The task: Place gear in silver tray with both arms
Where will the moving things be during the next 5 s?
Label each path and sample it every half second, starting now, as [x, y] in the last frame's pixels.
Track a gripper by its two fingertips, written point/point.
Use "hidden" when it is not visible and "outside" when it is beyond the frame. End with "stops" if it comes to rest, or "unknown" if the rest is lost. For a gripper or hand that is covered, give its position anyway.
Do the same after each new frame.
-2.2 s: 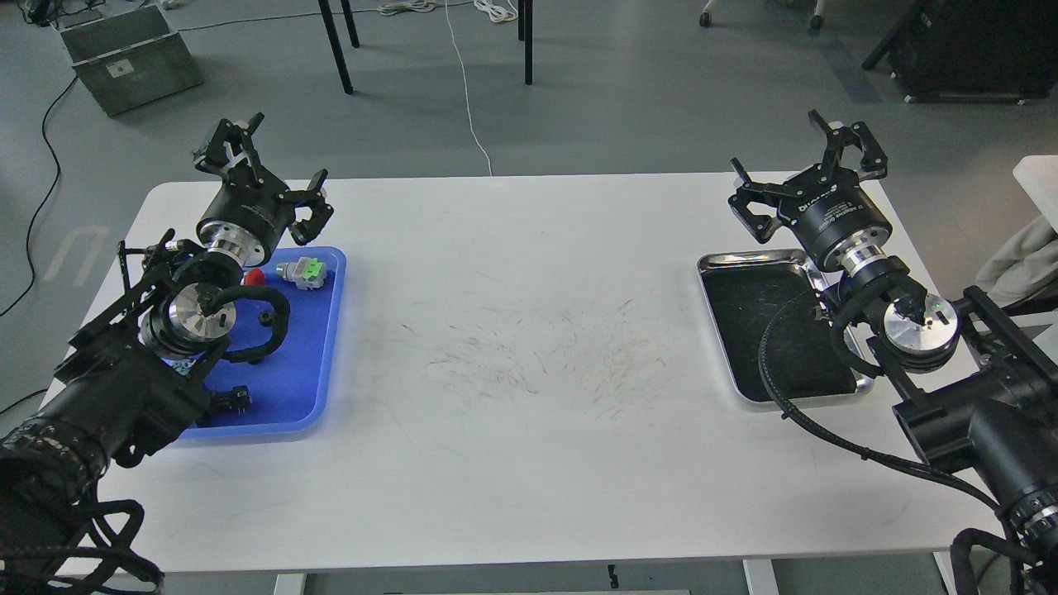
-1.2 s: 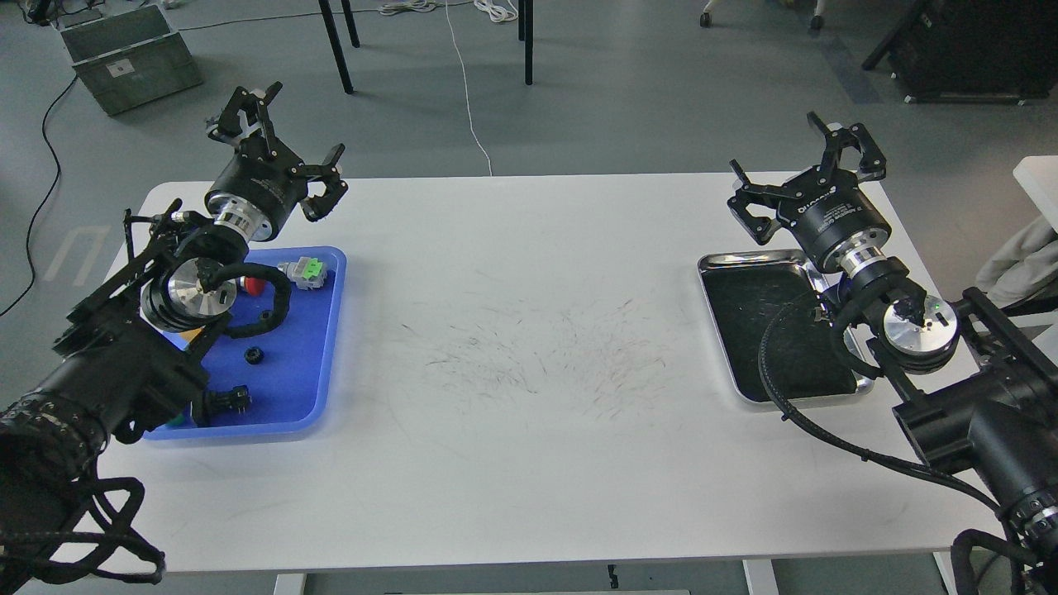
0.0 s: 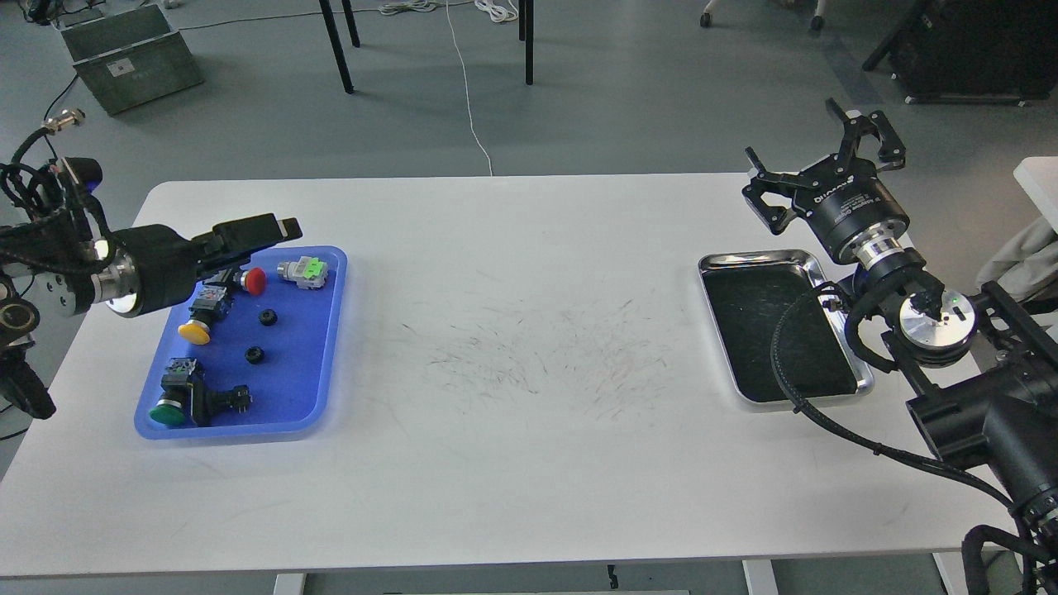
robot's left gripper: [294, 229]/[245, 253] [264, 290]/[204, 288] [297, 304]/[243, 295] [290, 309]/[249, 303] [280, 316]/[256, 312] [269, 316]/[265, 315] [272, 199]/[268, 198] [490, 189]/[487, 187] [612, 276]/[609, 275] [574, 330]/[570, 329] [593, 355]/[582, 351]
robot's right gripper: [832, 94]/[756, 138] [842, 96]/[766, 139] [843, 102]/[768, 145] [843, 102]/[768, 145] [844, 102]/[768, 144] [844, 100]/[768, 143] [846, 102]/[771, 144] [866, 91]/[789, 136] [899, 93]/[821, 140] [886, 107]/[813, 155] [886, 108]/[812, 155]

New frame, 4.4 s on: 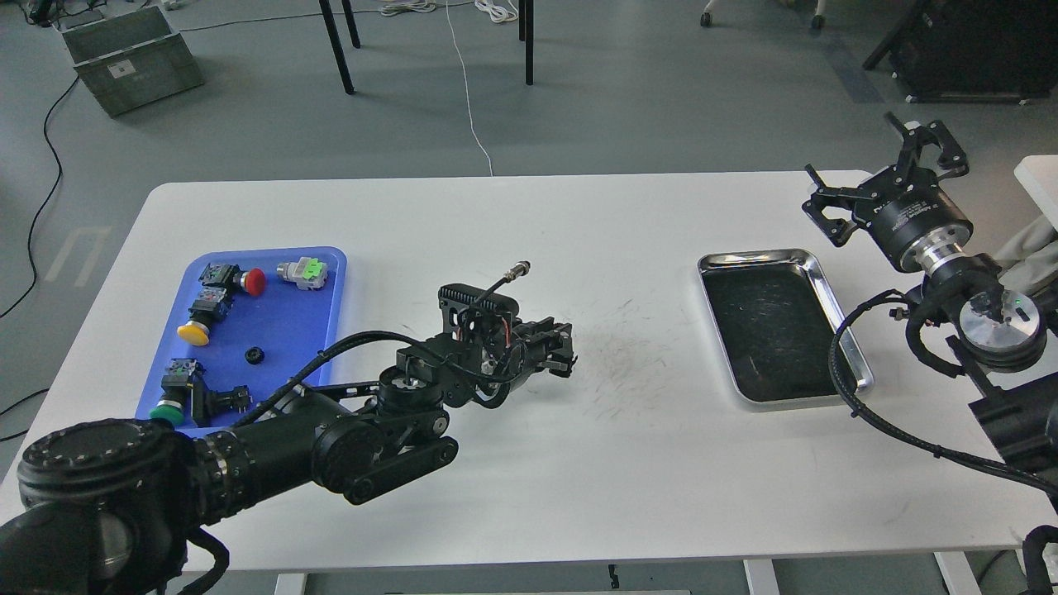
robot's left gripper: [570, 327]/[567, 326] [593, 351]/[583, 348] [629, 371]/[581, 356] [626, 239]/[572, 256] [406, 92]/[400, 156] [267, 121]/[307, 184] [252, 144]/[296, 202] [241, 157]/[286, 214] [237, 158]/[282, 215] [231, 156]/[277, 213] [226, 154]/[272, 211]
robot's right gripper: [888, 107]/[814, 155] [885, 106]/[811, 154] [881, 109]/[807, 156] [878, 106]/[805, 154] [764, 69]/[711, 137] [556, 172]/[581, 234] [548, 308]/[610, 310] [559, 338]/[621, 327] [567, 359]/[626, 340] [568, 372]/[623, 353] [571, 376]/[608, 363]

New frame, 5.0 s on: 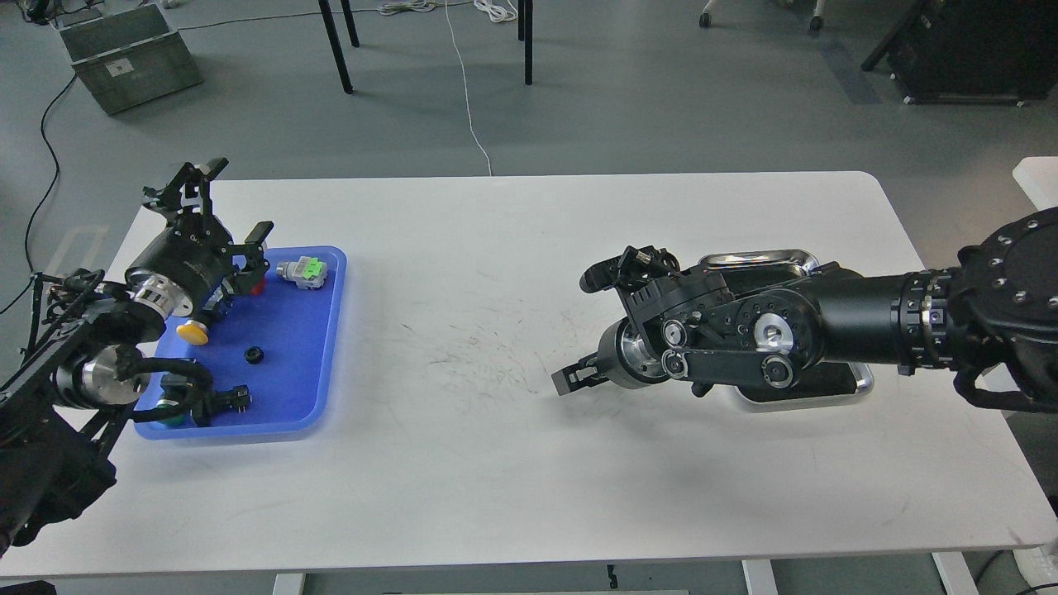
robot's left gripper: [226, 154]/[272, 211] [218, 152]/[264, 210] [214, 149]/[261, 207] [215, 146]/[261, 204] [217, 146]/[263, 204] [217, 145]/[263, 203] [213, 140]/[259, 199] [240, 70]/[267, 143] [310, 222]/[263, 247] [304, 306]/[244, 288] [300, 333]/[244, 320]
robot's right gripper: [570, 377]/[609, 363] [600, 372]/[601, 372] [597, 262]/[598, 261] [766, 219]/[767, 219] [784, 280]/[785, 280] [753, 285]/[783, 290] [720, 223]/[770, 242] outside/[785, 59] [926, 138]/[851, 175] [893, 178]/[823, 213] [890, 180]/[820, 215]

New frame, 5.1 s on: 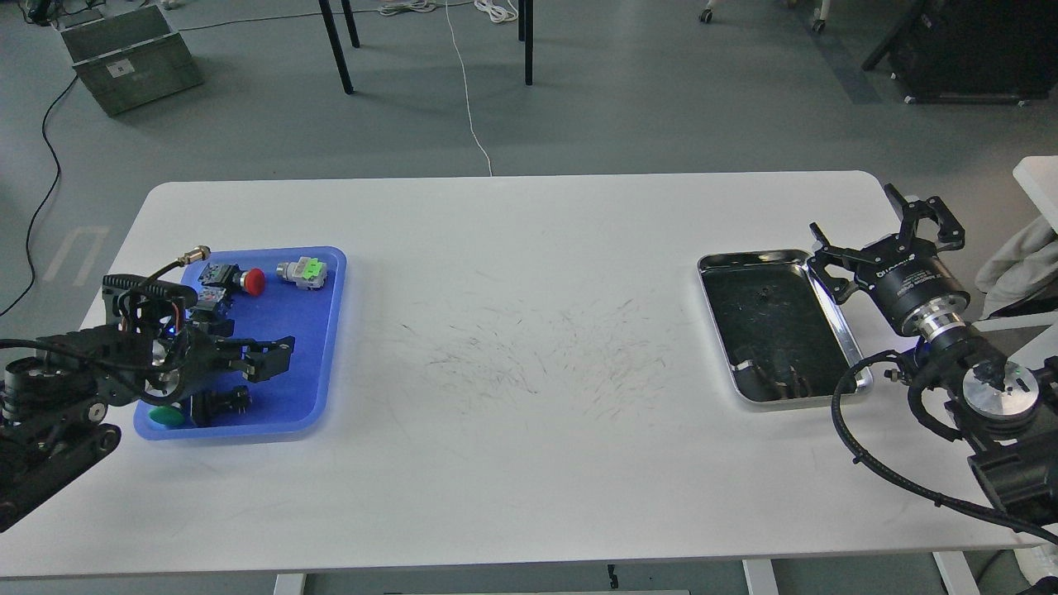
robot's left gripper: [297, 337]/[243, 325] [282, 346]/[245, 337] [275, 351]/[269, 349] [277, 284]/[272, 283] [455, 183]/[449, 182] [639, 279]/[634, 277] [602, 335]/[597, 333] [621, 358]/[606, 352] [664, 349]/[606, 334] [605, 136]/[558, 174] [300, 56]/[317, 126]
robot's right gripper: [889, 180]/[820, 214] [887, 179]/[818, 214] [885, 177]/[816, 212] [884, 168]/[814, 205] [891, 163]/[820, 200] [895, 158]/[824, 194] [895, 157]/[823, 194] [896, 157]/[824, 194] [894, 156]/[823, 193] [889, 139]/[816, 178] [808, 74]/[740, 133]

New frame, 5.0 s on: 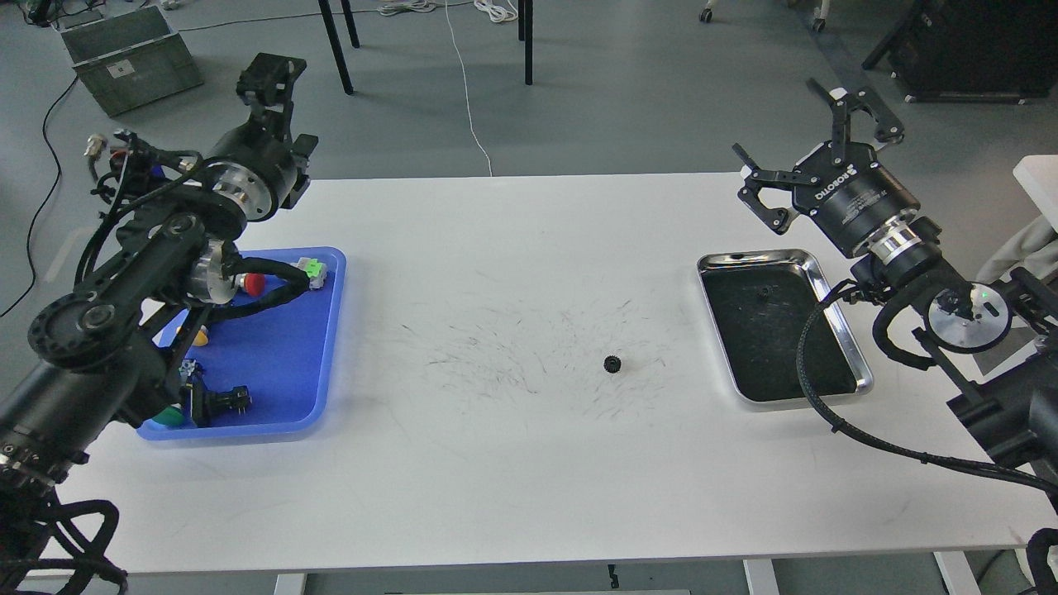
robot's left gripper: [294, 58]/[312, 128] [200, 141]/[251, 198] [217, 147]/[267, 204] [221, 141]/[270, 199] [219, 140]/[268, 198] [208, 134]/[258, 193] [206, 133]/[257, 192] [203, 129]/[253, 189] [212, 131]/[259, 190] [210, 126]/[258, 186] [208, 115]/[257, 176]
robot's right gripper: [803, 74]/[736, 134] [597, 172]/[611, 239] [607, 310]/[660, 319] [599, 347]/[655, 344] [597, 366]/[651, 352] [606, 369]/[633, 360] [619, 361]/[621, 361] [626, 301]/[628, 300] [781, 277]/[782, 277] [798, 343]/[802, 344] [779, 346]/[796, 347]

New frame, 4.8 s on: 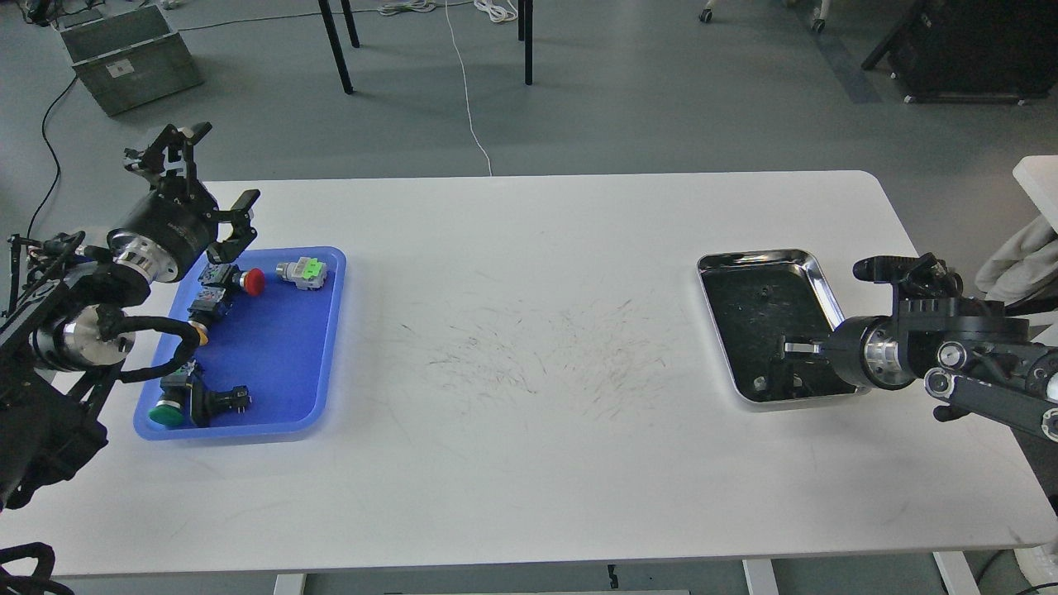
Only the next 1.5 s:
robot's left gripper: [210, 119]/[259, 179] [209, 114]/[258, 175] [205, 100]/[254, 163] [204, 45]/[259, 112]
robot's right gripper: [783, 344]/[793, 344] [762, 336]/[820, 342] [760, 201]/[810, 225] outside/[798, 66]

